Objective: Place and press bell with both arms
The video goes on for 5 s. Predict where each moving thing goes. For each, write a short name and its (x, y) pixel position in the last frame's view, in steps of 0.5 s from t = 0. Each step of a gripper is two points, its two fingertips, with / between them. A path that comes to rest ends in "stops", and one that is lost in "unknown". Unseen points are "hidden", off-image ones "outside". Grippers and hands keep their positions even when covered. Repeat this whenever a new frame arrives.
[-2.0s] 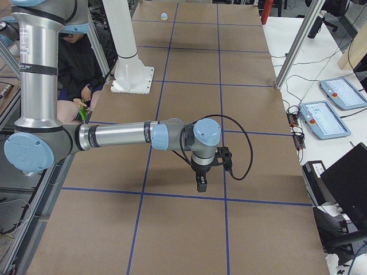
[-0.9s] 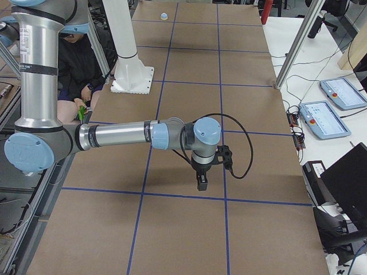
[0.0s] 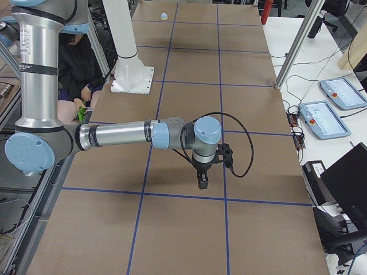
robot's left gripper: outside/(197, 3) (191, 7)/(189, 12) (178, 11)/(176, 16) (170, 15)/(167, 19) (164, 16)/(161, 20) (163, 16)/(159, 20) stops

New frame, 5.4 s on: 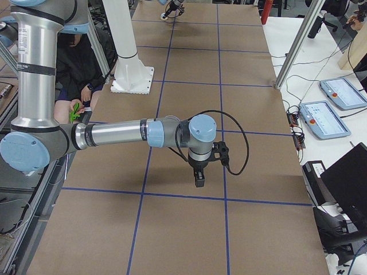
small blue and white bell: (164, 17) (164, 16) (164, 16) (169, 17) (183, 22) (197, 26) (207, 40) (213, 59) (212, 72) (210, 77) (210, 79)
robot's left gripper: (162, 19)/(159, 22) (161, 20)/(159, 22) (161, 19)/(158, 21) (164, 19)/(161, 21) (179, 21)/(177, 24) (194, 25)/(193, 28) (205, 37)/(205, 41) (210, 57)/(211, 62) (210, 71)/(212, 76) (207, 78)/(209, 83) (208, 79)/(209, 85)

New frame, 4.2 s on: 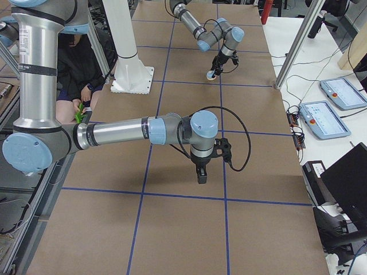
robot's left gripper: (209, 74)/(210, 79) (207, 78)/(209, 83) (209, 78)/(210, 85) (214, 72)/(216, 80) (222, 55)/(225, 61) (221, 31)/(220, 36) (220, 8)/(217, 13) outside/(209, 2) outside outside outside
robot's right gripper: (198, 161)/(201, 180) (198, 161)/(201, 180) (198, 161)/(201, 180) (198, 159)/(202, 178) (201, 147)/(204, 166) (214, 121)/(219, 139) (217, 97)/(221, 111) (211, 74)/(213, 86) (214, 67)/(216, 77) (213, 65)/(213, 73) (211, 74)/(211, 75)

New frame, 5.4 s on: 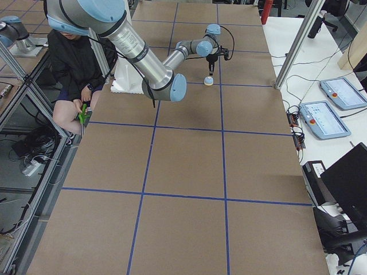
robot's right gripper: (210, 76)/(210, 76) (208, 78)/(208, 78) (208, 77)/(208, 77) (212, 70)/(212, 71) (222, 67)/(222, 76) (231, 80)/(234, 91) (232, 106)/(238, 120) (219, 142)/(225, 159) (199, 163)/(201, 183) (195, 163)/(197, 183) (196, 162)/(198, 182)

